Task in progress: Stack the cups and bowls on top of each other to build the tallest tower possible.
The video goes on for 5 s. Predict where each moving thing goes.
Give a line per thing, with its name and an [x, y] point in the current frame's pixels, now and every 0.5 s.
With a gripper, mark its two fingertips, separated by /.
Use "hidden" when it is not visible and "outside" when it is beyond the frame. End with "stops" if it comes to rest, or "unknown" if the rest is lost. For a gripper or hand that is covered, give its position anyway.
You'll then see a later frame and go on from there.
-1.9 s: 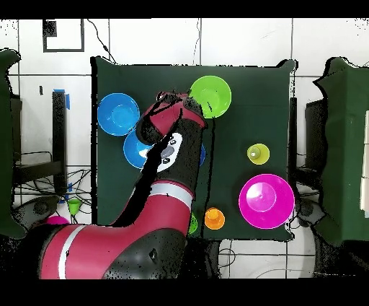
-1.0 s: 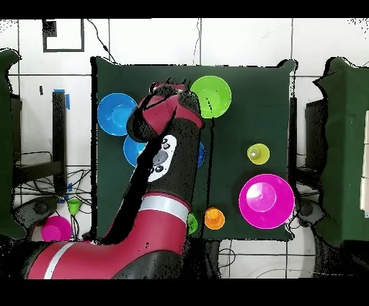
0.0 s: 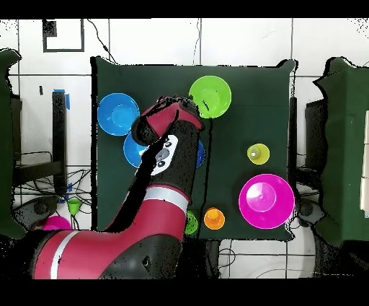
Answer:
green bowl: [210, 97] [210, 97] [210, 97] [220, 103] [222, 106] [222, 110] [219, 126] [221, 121] [222, 137] [223, 160] [220, 160]
gripper: [179, 94]/[189, 96] [186, 107]/[196, 108] [194, 109]/[204, 109] [204, 105]/[204, 105] [205, 104]/[205, 104] [203, 105]/[203, 105] [207, 116]/[207, 116] [208, 109]/[208, 109] [210, 129]/[210, 129] [209, 152]/[209, 152] [203, 150]/[203, 150]

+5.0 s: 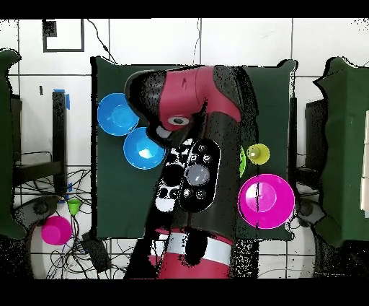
green bowl: [220, 160] [207, 160] [195, 156] [190, 158] [190, 162] [195, 166] [197, 170] [197, 174] [195, 174] [192, 170] [191, 162]
gripper: [204, 150]/[204, 150] [192, 151]/[192, 151] [183, 149]/[183, 149] [180, 149]/[180, 149] [178, 155]/[178, 155] [180, 159]/[180, 159] [182, 163]/[182, 163] [183, 165]/[183, 165] [182, 165]/[182, 165] [180, 161]/[180, 161] [178, 154]/[178, 154]

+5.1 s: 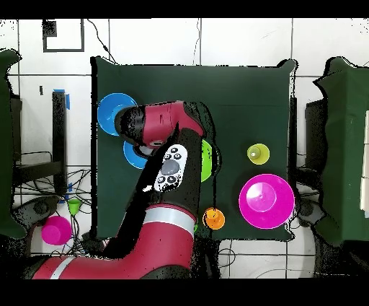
green bowl: [190, 160] [190, 158] [190, 158] [190, 158] [201, 157] [205, 153] [204, 151] [195, 154] [189, 156] [190, 158] [194, 161]
gripper: [178, 152]/[178, 152] [178, 148]/[178, 148] [179, 149]/[179, 149] [179, 149]/[179, 149] [186, 147]/[186, 147] [189, 142]/[189, 142] [188, 141]/[188, 141] [179, 145]/[179, 145] [172, 146]/[172, 146] [176, 150]/[176, 150] [179, 154]/[179, 154]

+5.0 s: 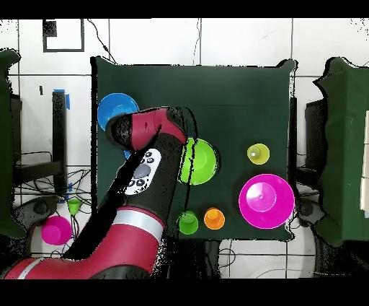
gripper: [179, 153]/[179, 153] [184, 155]/[184, 155] [184, 155]/[184, 155] [184, 154]/[184, 154] [183, 149]/[184, 150] [178, 143]/[187, 148] [177, 142]/[186, 147] [175, 134]/[184, 140] [174, 129]/[183, 136] [176, 133]/[185, 140] [178, 134]/[188, 141]

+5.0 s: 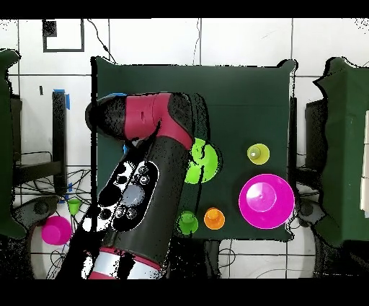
gripper: [178, 134]/[187, 141] [181, 135]/[190, 141] [191, 137]/[201, 144] [199, 131]/[209, 137] [203, 126]/[213, 132] [207, 127]/[217, 132] [209, 124]/[219, 129] [214, 120]/[224, 125] [220, 120]/[230, 126] [221, 123]/[231, 128] [221, 124]/[231, 129]

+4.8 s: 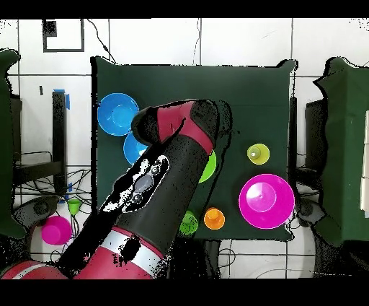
gripper: [221, 124]/[231, 129] [224, 125]/[234, 131] [242, 134]/[252, 142] [257, 147]/[266, 156] [243, 161]/[251, 170] [230, 170]/[238, 178] [229, 171]/[237, 178] [228, 173]/[236, 180] [229, 171]/[238, 179] [232, 169]/[240, 177] [230, 172]/[239, 180]

